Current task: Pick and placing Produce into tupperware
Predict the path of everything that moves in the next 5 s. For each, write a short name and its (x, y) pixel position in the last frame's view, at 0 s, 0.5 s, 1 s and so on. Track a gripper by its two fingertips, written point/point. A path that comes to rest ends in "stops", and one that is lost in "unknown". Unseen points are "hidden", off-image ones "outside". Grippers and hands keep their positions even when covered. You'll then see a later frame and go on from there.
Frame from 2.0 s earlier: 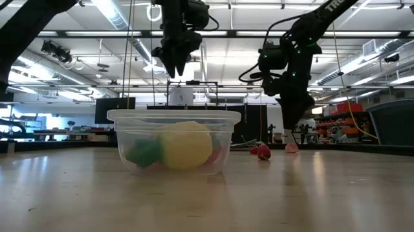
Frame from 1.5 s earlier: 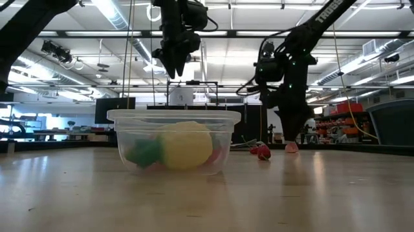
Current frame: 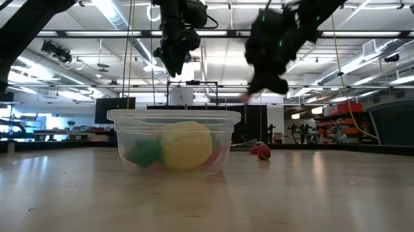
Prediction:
pink toy fruit: (245, 97) (187, 92) (165, 110) (160, 139) stops
robot's left gripper: (173, 78)/(179, 76) (165, 66)/(171, 64) (166, 66)/(171, 63) (166, 66)/(171, 64) (184, 80)/(187, 77) (195, 123)/(203, 121) (199, 130)/(210, 128) (199, 136)/(210, 133) (194, 144)/(206, 142) (195, 144)/(203, 142) (199, 143)/(199, 143)
robot's right gripper: (247, 94)/(247, 94) (191, 83)/(191, 84) (167, 98)/(168, 101) (190, 75)/(193, 83) (241, 11)/(245, 20) outside/(274, 2) (269, 13)/(275, 19) stops

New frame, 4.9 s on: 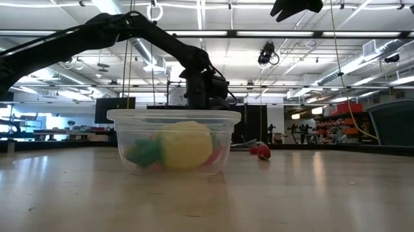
clear plastic tupperware: (174, 141) (174, 141) (174, 141) (175, 141) (198, 141) stops
toy pineapple: (173, 146) (173, 146) (173, 146) (177, 146) (205, 148) stops
red toy fruit: hidden hidden (209, 104) (173, 126) (171, 137) stops
yellow toy banana: hidden hidden hidden hidden (156, 152) (156, 152) (156, 152) (156, 151) (154, 146) (178, 98) (178, 101)
robot's left gripper: (200, 143)/(200, 143) (188, 130)/(188, 130) (202, 98)/(202, 98) (165, 112)/(165, 111) (162, 116)/(164, 111) (176, 87)/(180, 82) (134, 122)/(137, 121) (147, 148)/(151, 148) (147, 150)/(149, 150) (169, 99)/(169, 99) (176, 96)/(177, 94)

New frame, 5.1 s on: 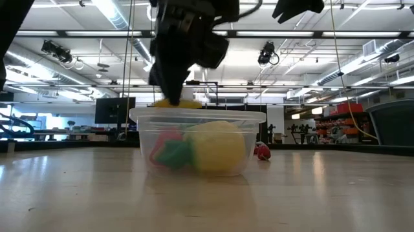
red cherry with stem: (256, 150) (256, 150) (256, 150) (256, 150) (256, 150) (256, 150) (256, 150) (257, 150) (267, 149) (281, 151) (281, 151)
robot's left gripper: (174, 104)/(175, 101) (166, 114)/(171, 107) (188, 85)/(195, 72) (188, 35)/(194, 28) (171, 24)/(177, 19) (170, 26)/(175, 22) stops
robot's right gripper: (273, 17)/(278, 23) (273, 18)/(278, 23) (269, 25)/(274, 32) (256, 90)/(261, 93) (235, 122)/(241, 124) (238, 139)/(244, 139) (239, 135)/(245, 135) (239, 135)/(245, 135) (243, 148)/(249, 147) (254, 150)/(260, 149) (242, 127)/(247, 128)

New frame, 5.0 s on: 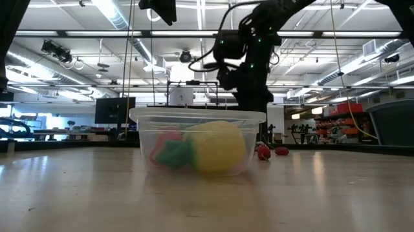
red cherry with stem: (281, 151) (281, 151) (281, 151) (258, 129) (235, 107) (212, 84) (214, 102) hidden hidden hidden hidden
robot's left gripper: (171, 26)/(175, 22) (171, 26)/(175, 22) (171, 26)/(175, 22) (171, 26)/(175, 22) (168, 19)/(172, 15) stops
robot's right gripper: (242, 127)/(247, 128) (260, 142)/(263, 140) (263, 150)/(265, 148) (232, 126)/(232, 126) (180, 31)/(180, 31) (189, 65)/(189, 65) (195, 92)/(194, 94) (182, 51)/(185, 64) (274, 79)/(264, 86) (273, 142)/(259, 143) (268, 159)/(255, 157)

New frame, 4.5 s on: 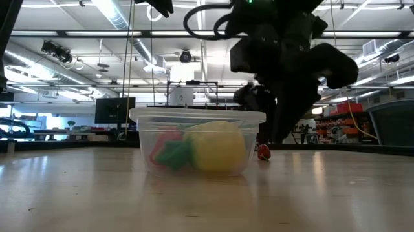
red cherry with stem: (264, 152) hidden hidden hidden (219, 64) (201, 67) (178, 82) (160, 116) (157, 128) (157, 131) (157, 131)
robot's left gripper: (168, 18)/(172, 14) (168, 18)/(172, 14) (168, 18)/(172, 14) (168, 18)/(172, 14) (168, 18)/(172, 14) (167, 16)/(171, 12) (165, 18)/(170, 14) (165, 18)/(170, 14) (161, 13)/(165, 9) outside outside
robot's right gripper: (273, 142)/(259, 143) (268, 159)/(255, 157) (273, 163)/(260, 161) (272, 165)/(264, 164) (233, 111)/(232, 111) (182, 41)/(182, 41) (158, 52)/(158, 52) (153, 67)/(151, 72) (165, 10)/(164, 29) outside outside

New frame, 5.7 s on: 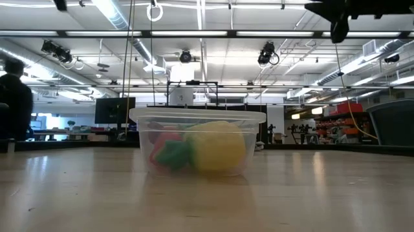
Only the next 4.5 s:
robot's left gripper: outside (118, 5)/(118, 3) (128, 35)/(128, 33) (128, 40)/(127, 39) (126, 51)/(126, 49) (125, 48)/(125, 46) (119, 83)/(118, 82) (118, 85)/(118, 83) (113, 50)/(112, 47) (110, 38)/(109, 36)
robot's right gripper: outside/(304, 5) (302, 24)/(301, 32) (302, 48)/(301, 56) (303, 56)/(302, 64) (303, 56)/(302, 64) (303, 57)/(302, 64) (303, 57)/(302, 64) (313, 34)/(310, 43) (332, 7)/(326, 17) (329, 11)/(324, 21)

